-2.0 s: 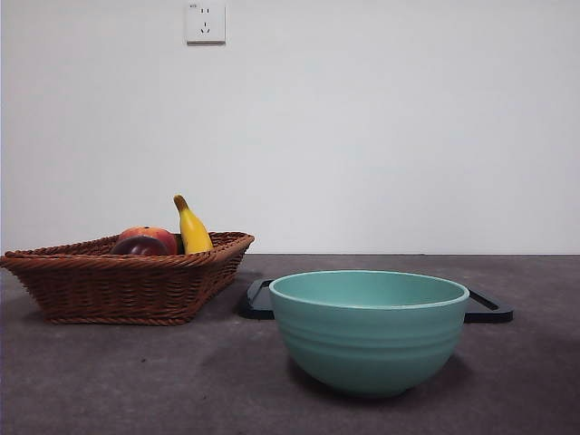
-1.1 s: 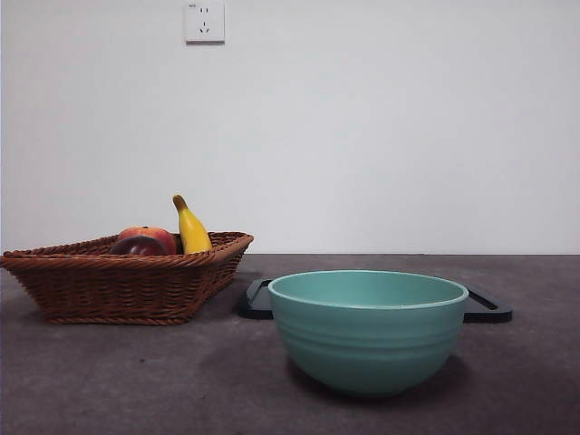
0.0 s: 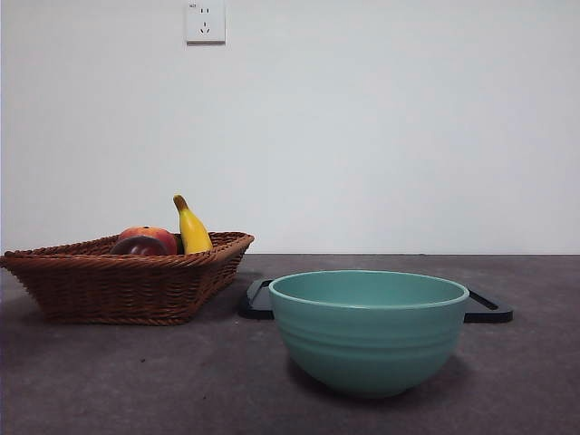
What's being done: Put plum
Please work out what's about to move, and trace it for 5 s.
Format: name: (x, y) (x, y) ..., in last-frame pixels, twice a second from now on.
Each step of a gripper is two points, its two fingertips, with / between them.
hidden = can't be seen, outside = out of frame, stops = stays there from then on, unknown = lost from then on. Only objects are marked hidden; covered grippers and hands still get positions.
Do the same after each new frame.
dark red plum: (140, 263) (140, 263) (140, 263) (140, 263) (140, 263) (144, 251) (176, 178) (295, 136) (366, 282) (368, 314) (366, 317)
left gripper: outside outside outside (69, 161)/(133, 140) (109, 253)/(162, 249) (126, 256)/(163, 253) (154, 183)/(192, 173) (269, 151)/(313, 126) (343, 288)/(386, 285) (344, 309)/(389, 316) (353, 253)/(412, 262)

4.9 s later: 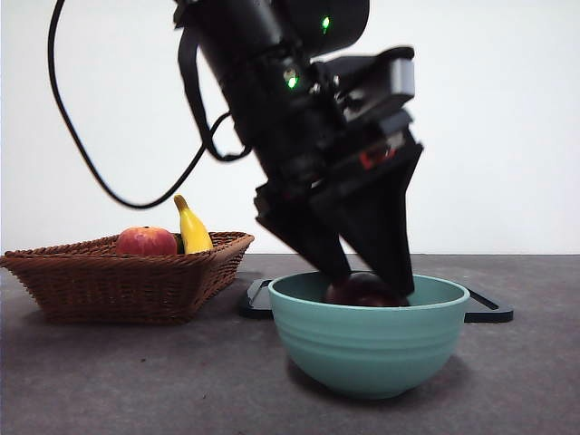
dark red plum: (366, 317) (364, 318) (364, 318) (364, 318) (364, 318) (364, 318) (362, 314) (348, 241) (346, 226) (352, 260) (353, 265)
teal ribbed bowl: (369, 334) (369, 334) (369, 334) (369, 334) (369, 334) (369, 334) (367, 330) (352, 254) (347, 235) (353, 268) (354, 274)
left gripper: (349, 283)/(408, 303) (362, 188)/(422, 173) outside (0, 59)/(26, 30) (0, 56)/(32, 25) (0, 56)/(33, 25) stops
right gripper: outside outside outside outside (532, 43)/(578, 59) (442, 203)/(490, 216) (403, 292)/(430, 298) (391, 237)/(402, 241) (385, 223)/(392, 227) (382, 256)/(403, 261) (408, 148)/(440, 158)

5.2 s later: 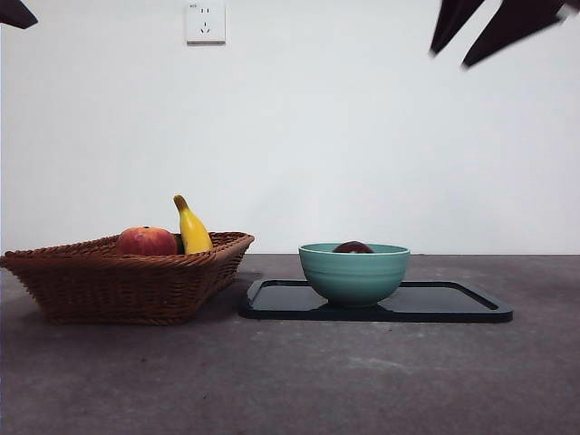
dark red plum: (353, 265) (353, 265) (353, 265) (353, 265) (353, 265) (353, 265) (353, 265) (352, 264) (350, 260) (341, 198) (319, 43)
left gripper: (0, 54)/(37, 24) (0, 54)/(37, 24) (17, 41)/(50, 15) (104, 29)/(136, 0) (242, 83)/(289, 45) (312, 173)/(364, 153) (332, 242)/(383, 233) (334, 267)/(381, 263) (332, 264)/(377, 262) (323, 203)/(367, 197) (301, 52)/(342, 33)
right gripper: (432, 53)/(464, 67) (503, 0)/(533, 18) outside outside outside outside outside outside outside outside outside

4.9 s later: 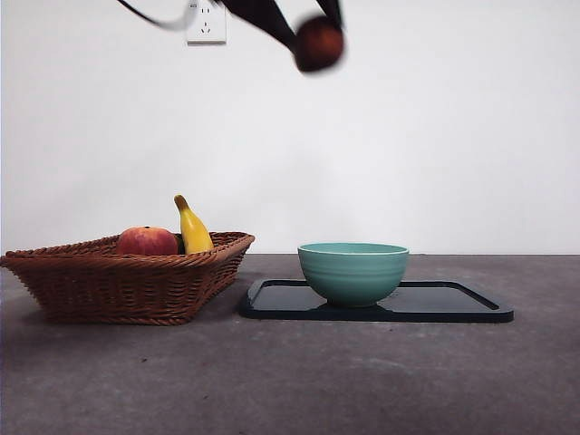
dark red plum: (319, 43) hidden (127, 187) (127, 240) (136, 262) (145, 263) stops
left gripper: (301, 52)/(342, 33) outside (104, 180)/(156, 180) (109, 234)/(155, 239) (118, 260)/(160, 262) (101, 209)/(159, 210) (82, 77)/(137, 46) (21, 84)/(68, 48) (0, 86)/(44, 49) stops
right gripper: outside outside outside outside outside outside outside outside (446, 40)/(493, 68) (410, 131)/(453, 149) (381, 234)/(420, 244)

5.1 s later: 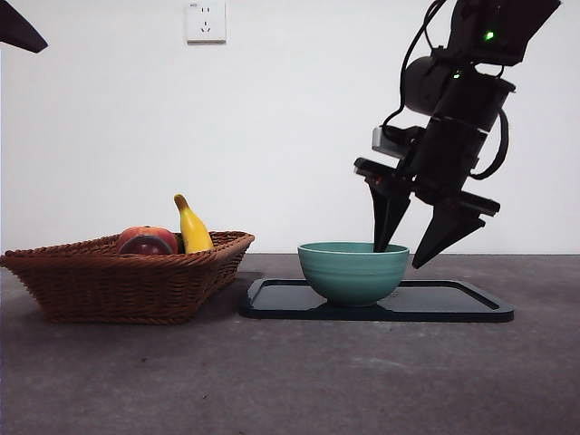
teal ribbed bowl: (353, 274) (354, 210) (389, 137) (402, 171) (377, 305) (375, 330) stops
left gripper: (0, 86)/(44, 49) (0, 86)/(44, 49) (0, 86)/(44, 49) (0, 86)/(44, 49) (0, 86)/(44, 49) (0, 86)/(44, 49) (0, 86)/(44, 49) (0, 86)/(44, 49) (0, 88)/(41, 52) (52, 19)/(62, 3) (53, 15)/(60, 6)
right gripper: (375, 259)/(414, 267) (392, 201)/(402, 205) (433, 123)/(443, 130) (447, 149)/(459, 157) (420, 277)/(432, 281) (411, 258)/(433, 263) (418, 150)/(457, 160) (523, 3)/(565, 13) outside outside outside

